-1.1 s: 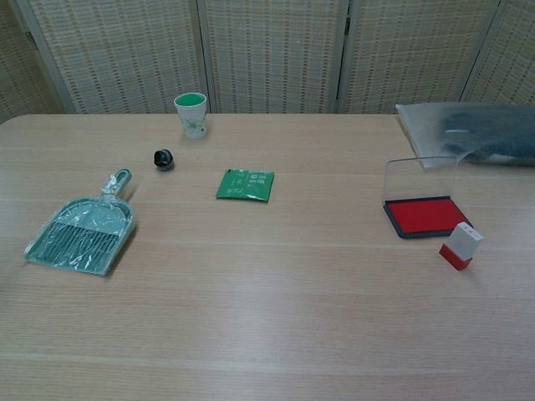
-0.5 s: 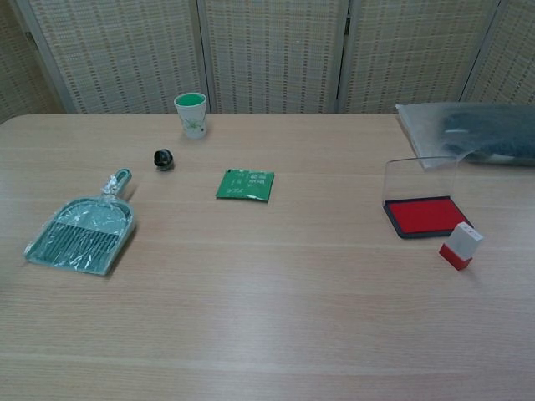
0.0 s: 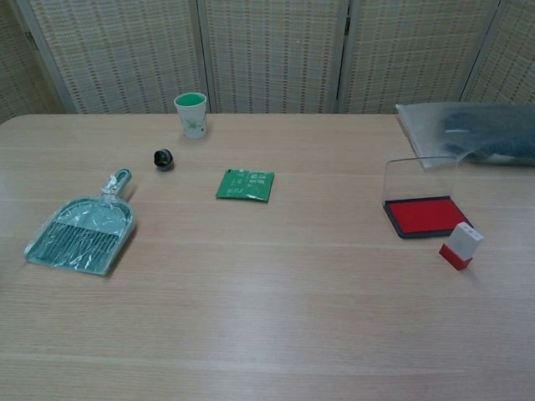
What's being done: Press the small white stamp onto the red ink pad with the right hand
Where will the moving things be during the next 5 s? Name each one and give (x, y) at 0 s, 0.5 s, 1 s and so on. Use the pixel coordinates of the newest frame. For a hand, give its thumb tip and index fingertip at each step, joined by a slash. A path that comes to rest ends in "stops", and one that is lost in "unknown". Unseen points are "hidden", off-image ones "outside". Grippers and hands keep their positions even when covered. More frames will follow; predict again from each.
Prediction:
small white stamp with red base: (461, 246) (461, 246) (461, 246) (461, 246) (461, 245) (461, 229) (462, 202) (466, 200) (451, 194) (446, 203) (446, 204)
right robot hand: outside (529, 245)/(488, 191) (510, 254)/(455, 209) (490, 253)/(447, 219) (478, 250)/(453, 226) (475, 234)/(458, 212) (475, 208)/(459, 185) (476, 204)/(464, 183) (459, 195)/(450, 176) (452, 204)/(443, 186) (452, 207)/(444, 189)

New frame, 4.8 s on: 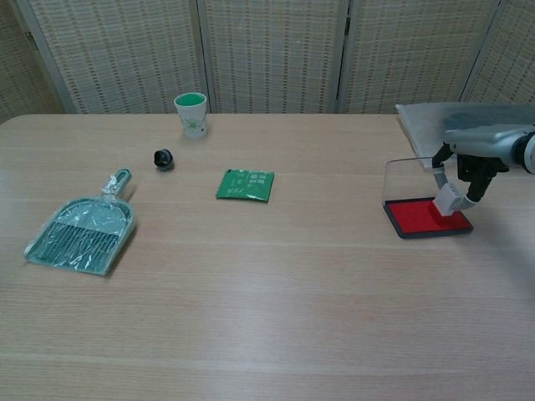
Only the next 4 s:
small white stamp with red base: (446, 204) (446, 205) (446, 194) (446, 233) (448, 247) stops
right robot hand: (452, 206)/(444, 189) (452, 208)/(445, 190) (456, 197)/(443, 176) (456, 236)/(441, 215) (458, 251)/(443, 230) (462, 251)/(444, 230) (473, 259)/(408, 194) (518, 227)/(448, 147) outside

